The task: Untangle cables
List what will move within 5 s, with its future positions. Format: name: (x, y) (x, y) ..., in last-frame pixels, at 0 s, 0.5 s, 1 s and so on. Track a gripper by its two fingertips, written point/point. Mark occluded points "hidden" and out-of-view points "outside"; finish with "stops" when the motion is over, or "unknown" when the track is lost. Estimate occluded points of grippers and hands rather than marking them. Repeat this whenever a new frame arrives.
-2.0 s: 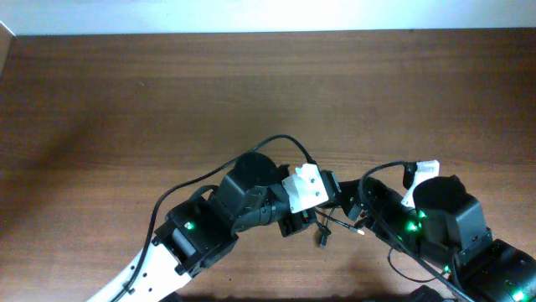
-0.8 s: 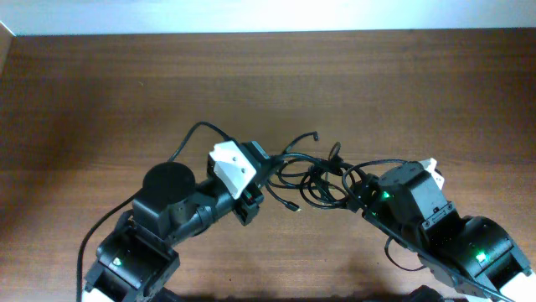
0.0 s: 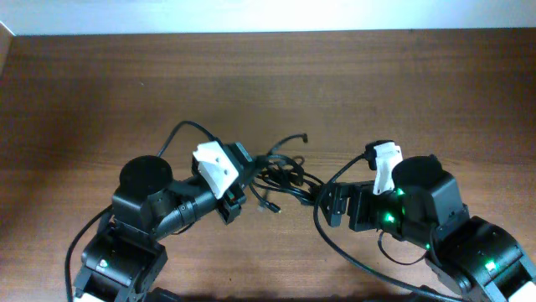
short black cable: (283, 174) (292, 177) (301, 181) (310, 189) (318, 197) (311, 217) (302, 232) (306, 234) (320, 233) (330, 232) (317, 223)
long black cable: (286, 180) (296, 184) (305, 189) (314, 199) (323, 210) (317, 225) (308, 242) (311, 242) (324, 242) (332, 241) (321, 234)
robot's left gripper: (264, 159)/(264, 159) (282, 186)/(282, 186) (288, 166)/(288, 166) (301, 175)/(301, 175) (297, 166)/(304, 186) (285, 186)/(289, 240) (281, 189)/(284, 225) (276, 199)/(276, 200) (310, 213)/(310, 214) (321, 220)/(321, 221) (283, 180)/(294, 237)
robot's right gripper: (315, 190)/(354, 186) (307, 205)/(342, 183) (337, 191)/(378, 191) (361, 215)/(403, 194) (354, 210)/(354, 209) (345, 213)/(345, 213) (321, 234)/(321, 234) (330, 227)/(364, 191) (325, 242)/(347, 199) (329, 224)/(329, 223) (336, 231)/(336, 230)

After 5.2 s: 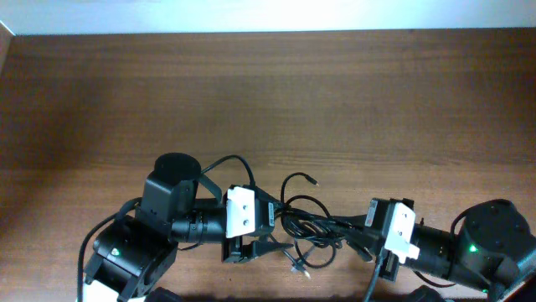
short black cable: (308, 220) (313, 222) (313, 221) (308, 211) (298, 188) (322, 203) (312, 214) (304, 210) (299, 204) (302, 203) (306, 204)
long black cable: (313, 232) (321, 233) (321, 230) (315, 219) (304, 196) (327, 213) (313, 223) (307, 219) (305, 213) (308, 211) (310, 212)
robot's left gripper: (289, 207)/(291, 246) (292, 215)/(292, 224) (294, 200)/(296, 214) (296, 209)/(296, 211) (271, 161)/(272, 162) (229, 151)/(271, 163) (284, 182)/(293, 236) (292, 213)/(289, 247) (286, 214)/(286, 216) (295, 192)/(295, 193) (286, 187)/(287, 188)
robot's right gripper: (329, 220)/(329, 220) (329, 212)/(329, 212) (330, 204)/(330, 204) (325, 203)/(325, 202) (331, 212)/(331, 211) (337, 196)/(337, 196) (324, 201)/(324, 201) (317, 217)/(317, 217) (321, 221)/(321, 221) (350, 202)/(350, 202) (342, 197)/(379, 177)

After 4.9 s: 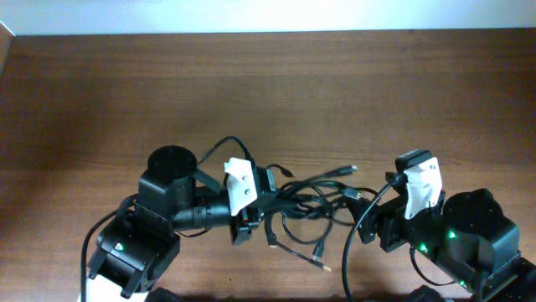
short black cable: (307, 203) (301, 207) (306, 207) (306, 202) (306, 202) (312, 210) (310, 213) (298, 193) (304, 196) (305, 202) (295, 213)
long black cable: (311, 211) (309, 215) (314, 216) (313, 211) (313, 211) (319, 219) (319, 223) (305, 203) (313, 204) (315, 209) (307, 221)
robot's left gripper: (296, 201)/(296, 202) (286, 205)/(287, 206) (293, 212)/(293, 214) (287, 199)/(287, 200) (292, 196)/(292, 197) (299, 207)/(300, 208) (304, 216)/(304, 218) (272, 176)/(272, 177) (239, 151)/(269, 185) (274, 194)/(274, 225) (285, 215)/(280, 244)
robot's right gripper: (346, 195)/(384, 176) (326, 217)/(354, 183) (332, 212)/(333, 211) (337, 200)/(358, 180) (340, 200)/(362, 182) (347, 191)/(348, 191) (330, 206)/(331, 205) (351, 177)/(351, 176) (352, 173)/(353, 172) (324, 210)/(324, 209) (319, 215)/(319, 215)

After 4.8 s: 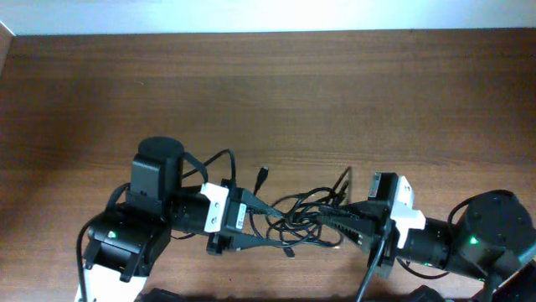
short black cable: (297, 211) (291, 215) (283, 211) (275, 201) (277, 203) (283, 201) (284, 201) (285, 201) (285, 186) (261, 185) (264, 191)
long black cable: (308, 218) (304, 223) (295, 215) (283, 206) (286, 211) (297, 212) (297, 212) (297, 213) (286, 195) (268, 196) (272, 197)
robot's left gripper: (284, 217)/(280, 241) (285, 218)/(281, 240) (283, 225)/(283, 225) (274, 192)/(274, 192) (279, 205)/(279, 205) (280, 208)/(280, 208) (283, 222)/(283, 222) (286, 215)/(286, 215) (284, 174)/(284, 174) (251, 166)/(252, 167) (260, 178)/(288, 197)
robot's right gripper: (320, 212)/(320, 212) (318, 219)/(318, 218) (309, 220)/(309, 219) (312, 220)/(328, 186) (321, 204)/(343, 174) (318, 210)/(337, 180) (319, 203)/(340, 174) (310, 205)/(328, 178) (300, 176)/(317, 170) (323, 178)/(342, 177) (348, 195)/(368, 195)

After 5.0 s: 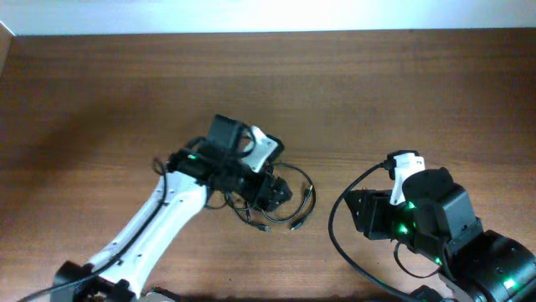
short black cable: (264, 191) (268, 191) (296, 155) (327, 161) (338, 172) (395, 216) (358, 220) (341, 213) (324, 222) (307, 235) (297, 245)
long black cable: (272, 197) (272, 197) (301, 159) (332, 162) (343, 174) (391, 225) (362, 230) (345, 224) (330, 234) (315, 249) (306, 259)
robot's left gripper: (260, 178)/(288, 197) (259, 181)/(281, 184) (296, 168)/(297, 168) (321, 181)/(321, 181) (319, 184)/(319, 184) (256, 164)/(257, 164) (295, 182)/(306, 224) (323, 201)/(337, 216) (307, 206)/(307, 206) (294, 199)/(295, 200) (282, 197)/(289, 217)
robot's right gripper: (348, 195)/(368, 195) (350, 197)/(371, 196) (345, 199)/(374, 199) (333, 176)/(354, 184) (357, 185)/(358, 185) (402, 195)/(402, 195) (373, 205)/(375, 205) (351, 190)/(351, 190) (412, 195)/(415, 197) (357, 215)/(383, 207) (352, 220)/(379, 208)

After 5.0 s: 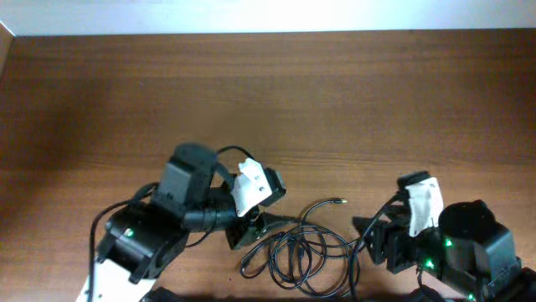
short black cable: (297, 245) (297, 245) (305, 224) (331, 137) (305, 109) (282, 172) (276, 203) (283, 214) (356, 164) (313, 127) (236, 118)
long black cable: (306, 259) (306, 259) (309, 241) (318, 170) (293, 192) (264, 215) (260, 225) (272, 226) (348, 187) (322, 172) (281, 183)
robot's left gripper: (282, 197)/(289, 217) (283, 224)/(291, 249) (303, 224)/(303, 226) (310, 121)/(313, 123) (260, 114)/(263, 115) (208, 125)/(249, 131) (271, 212)/(286, 243) (292, 223)/(292, 223) (372, 162)/(372, 162) (259, 111)/(259, 111) (243, 103)/(243, 103)
robot's right gripper: (352, 220)/(379, 208) (380, 205)/(414, 209) (380, 205)/(414, 209) (371, 203)/(411, 206) (369, 187)/(410, 198) (389, 189)/(429, 203) (386, 191)/(427, 203) (386, 191)/(426, 203) (369, 169)/(408, 174) (369, 169)/(407, 175) (363, 173)/(398, 171)

